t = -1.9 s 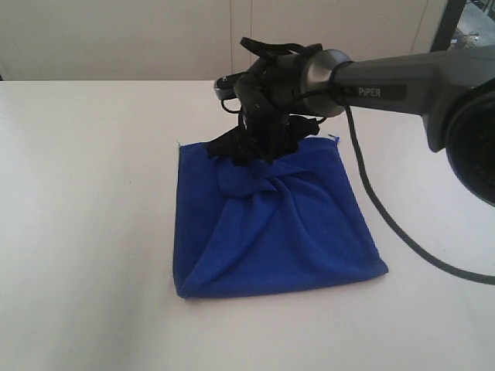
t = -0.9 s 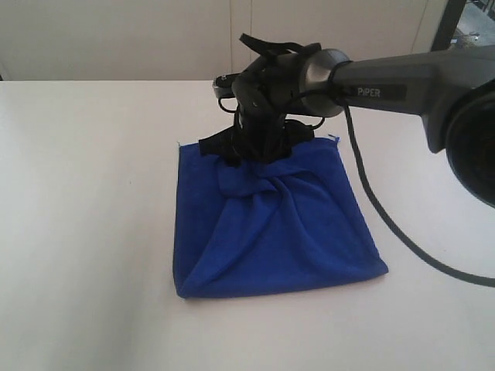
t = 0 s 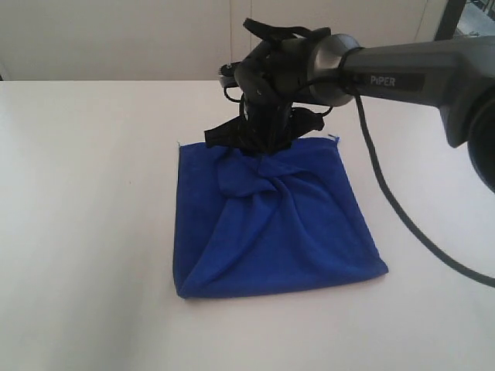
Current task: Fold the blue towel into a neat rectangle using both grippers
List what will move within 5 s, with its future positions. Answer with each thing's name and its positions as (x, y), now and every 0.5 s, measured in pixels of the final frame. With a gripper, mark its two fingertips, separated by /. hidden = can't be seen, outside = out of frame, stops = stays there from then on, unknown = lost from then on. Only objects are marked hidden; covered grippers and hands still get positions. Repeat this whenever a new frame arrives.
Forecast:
robot's left gripper: outside outside outside outside (24, 132)/(26, 131) (190, 174)/(192, 173) (216, 193)/(239, 178) (225, 200)/(247, 182) (213, 211)/(237, 195) (225, 205)/(249, 189) (222, 201)/(245, 182)
robot's right gripper: (251, 151)/(270, 148) (257, 150)/(260, 150) (271, 149)/(271, 149) (309, 144)/(310, 144) (318, 146)/(318, 146) stops

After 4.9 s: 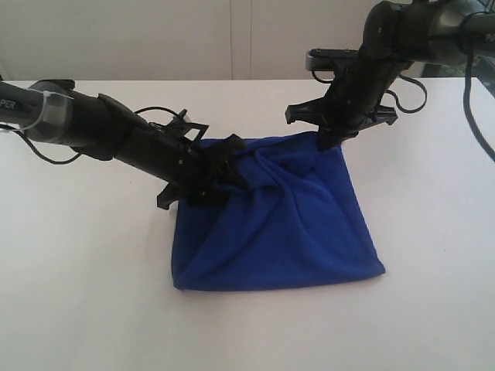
blue towel: (270, 216) (270, 216) (270, 214) (270, 210) (271, 206) (275, 201) (280, 197) (286, 192) (295, 209) (283, 223) (283, 235)
robot's left gripper: (225, 203)/(249, 185) (222, 200)/(244, 179) (231, 191)/(237, 186) (225, 173)/(227, 172) (177, 142)/(179, 143) (160, 133)/(162, 134) (149, 117)/(150, 119) (116, 74)/(117, 76) (119, 85)/(120, 85) (115, 142)/(115, 144) (141, 193)/(142, 194)
robot's right gripper: (319, 147)/(320, 147) (319, 147)/(320, 147) (319, 147)/(320, 147) (320, 138)/(321, 138) (338, 112)/(339, 112) (363, 93)/(364, 93) (406, 106)/(406, 105) (444, 94)/(445, 93) (441, 109)/(442, 108) (420, 142)/(421, 142) (411, 150)/(411, 150)

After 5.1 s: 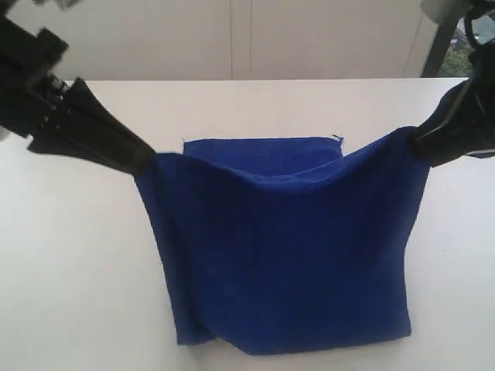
blue towel: (284, 238) (280, 235) (281, 230) (284, 217) (279, 206) (272, 203) (270, 202) (270, 203) stops
robot's left gripper: (138, 160)/(139, 162) (98, 110)/(99, 111) (131, 146)/(132, 147) (174, 107)/(176, 108) (187, 89)/(189, 90) (185, 89)/(187, 90) (179, 112)/(181, 112) (190, 117)/(192, 117) (189, 117)/(191, 118) (186, 113)/(191, 115) (177, 110)/(200, 118)
robot's right gripper: (414, 147)/(415, 146) (429, 136)/(430, 136) (409, 131)/(410, 130) (369, 93)/(370, 92) (351, 78)/(352, 78) (337, 75)/(337, 75) (320, 105)/(321, 105) (322, 112)/(322, 111) (330, 109)/(330, 109) (326, 107)/(333, 104) (319, 108)/(340, 100)

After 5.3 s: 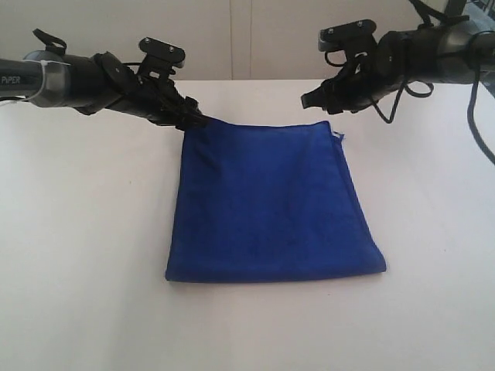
robot's left gripper: (173, 107)/(202, 118) (158, 100)/(194, 115) (157, 106)/(194, 111) (133, 119)/(169, 113) (142, 144)/(178, 138) (145, 155)/(179, 149) (143, 155)/(178, 150) (142, 156)/(176, 151) (141, 156)/(176, 152) (143, 153)/(175, 150) (154, 145)/(179, 144)
robot's right gripper: (323, 107)/(345, 103) (323, 128)/(351, 125) (319, 139)/(347, 139) (316, 138)/(345, 139) (316, 110)/(339, 113) (307, 120)/(327, 123) (316, 126)/(317, 126) (324, 113)/(324, 113) (337, 119)/(338, 119) (329, 121)/(350, 123) (329, 147)/(351, 149)

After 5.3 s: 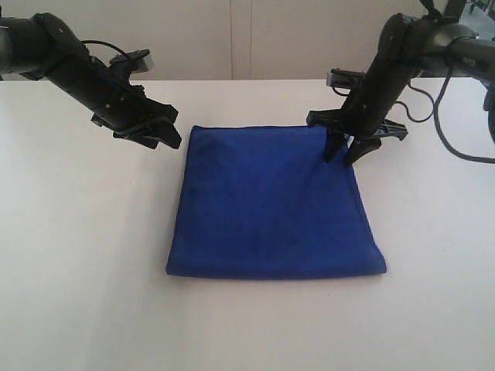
robot's left gripper: (154, 145)/(179, 144) (154, 145)/(179, 144) (154, 145)/(179, 144) (154, 145)/(179, 145) (155, 145)/(180, 145) (217, 151)/(219, 152) (230, 182)/(232, 183) stops
robot's right gripper: (325, 157)/(347, 160) (321, 161)/(341, 165) (333, 162)/(337, 163) (346, 159)/(351, 159) (345, 148)/(366, 149) (347, 155)/(369, 156) (342, 160)/(363, 162) (337, 183)/(360, 184) (335, 189)/(357, 193) (337, 148)/(360, 151) (339, 182)/(362, 185)

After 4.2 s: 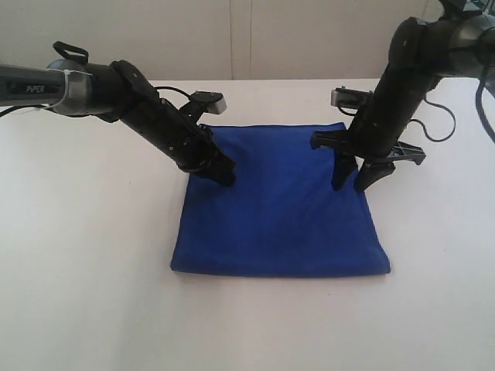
robot's right gripper: (332, 187)/(355, 190) (337, 155)/(360, 159) (343, 190)/(360, 192) (343, 185)/(359, 187) (350, 189)/(365, 190) (344, 198)/(358, 200) (351, 199)/(355, 199) (351, 196)/(359, 196) (351, 196)/(359, 197) (359, 181)/(359, 181) (351, 196)/(364, 197)

